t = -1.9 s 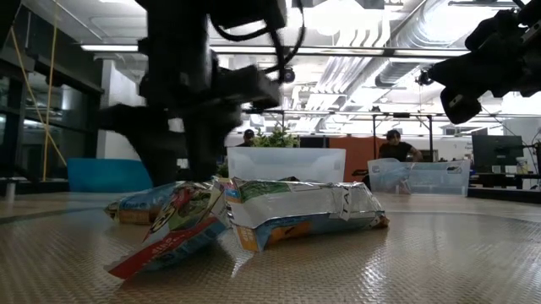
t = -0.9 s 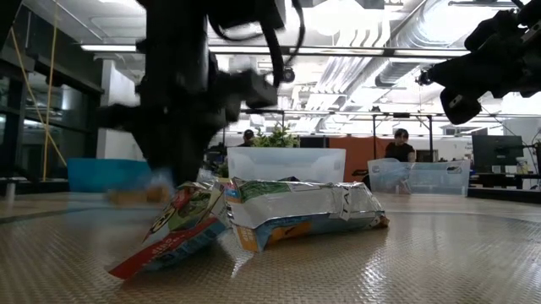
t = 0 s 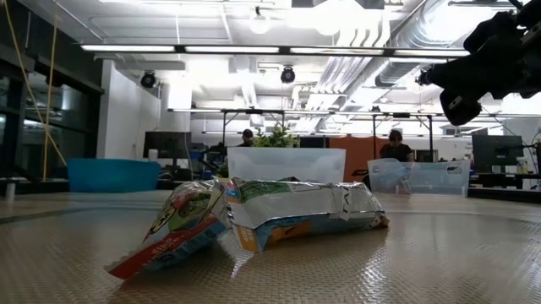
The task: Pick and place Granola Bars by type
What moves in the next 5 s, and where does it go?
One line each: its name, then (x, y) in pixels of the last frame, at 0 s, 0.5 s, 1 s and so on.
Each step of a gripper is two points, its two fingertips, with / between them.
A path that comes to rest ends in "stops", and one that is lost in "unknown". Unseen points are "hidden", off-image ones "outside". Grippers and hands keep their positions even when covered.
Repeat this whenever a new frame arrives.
blue and orange granola bar: hidden hidden hidden hidden (140, 15) (140, 72) (138, 115) (128, 135) (126, 156) (126, 164) hidden
robot's left gripper: outside outside outside outside (143, 13)/(147, 13) (149, 74)/(153, 74) (141, 121)/(145, 121) (132, 141)/(136, 141) (126, 161)/(130, 162) (127, 169)/(131, 169) (126, 169)/(137, 171)

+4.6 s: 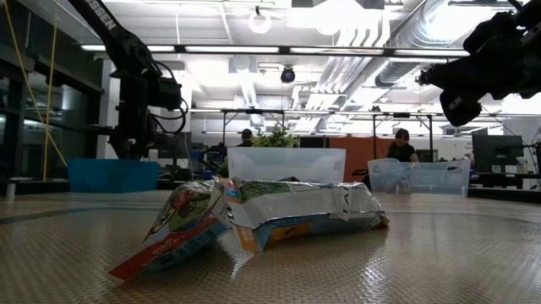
robot's left gripper: (128, 169)/(132, 170) (124, 169)/(138, 171) (134, 147)/(149, 147) (176, 101)/(187, 90) (189, 64)/(197, 46) (181, 55)/(193, 35) (204, 86)/(205, 65) (232, 84)/(214, 83) (231, 132)/(205, 142) (235, 161)/(205, 176) (255, 162)/(229, 179)

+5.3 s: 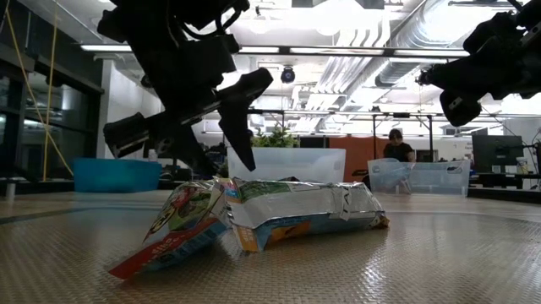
tan and white granola bar: (260, 193) (260, 193) (260, 193) (259, 193) (256, 193) (243, 191) (254, 181) (317, 100) hidden hidden hidden
robot's left gripper: (250, 166)/(223, 183) (254, 169)/(213, 191) (260, 181)/(222, 205) (252, 192)/(219, 207) (243, 197)/(220, 206) (233, 201)/(224, 205) (233, 201)/(228, 203) (277, 151)/(272, 153) (344, 35)/(342, 30) outside outside

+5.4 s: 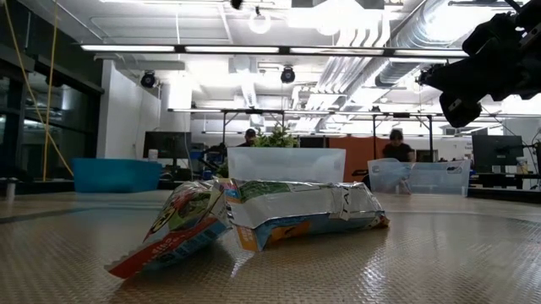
tan and white granola bar: hidden hidden hidden (130, 127) (132, 151) hidden hidden hidden hidden hidden hidden
robot's left gripper: outside (184, 15)/(186, 15) (127, 76)/(129, 76) (119, 129)/(122, 129) (118, 152)/(121, 152) (117, 169)/(119, 169) (115, 170)/(128, 171) (115, 164)/(136, 165) (126, 148)/(149, 146) (171, 100)/(186, 86) (185, 75)/(196, 55)

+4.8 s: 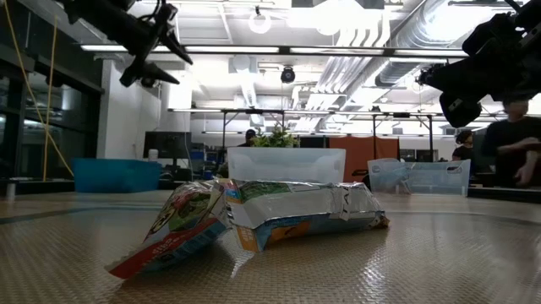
robot's left gripper: (179, 81)/(192, 63) (197, 51)/(207, 28) (212, 2)/outside outside outside (293, 26)/outside (304, 89)/(334, 63) (303, 138)/(336, 119) (303, 173)/(337, 159) stops

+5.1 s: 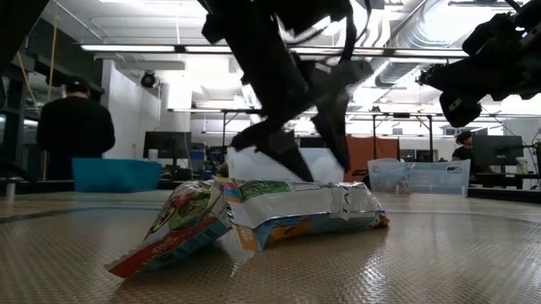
robot's left gripper: (309, 177)/(341, 164) (308, 201)/(341, 192) (309, 204)/(335, 197) (330, 196)/(341, 192) (428, 43)/(436, 26) outside outside outside outside outside outside

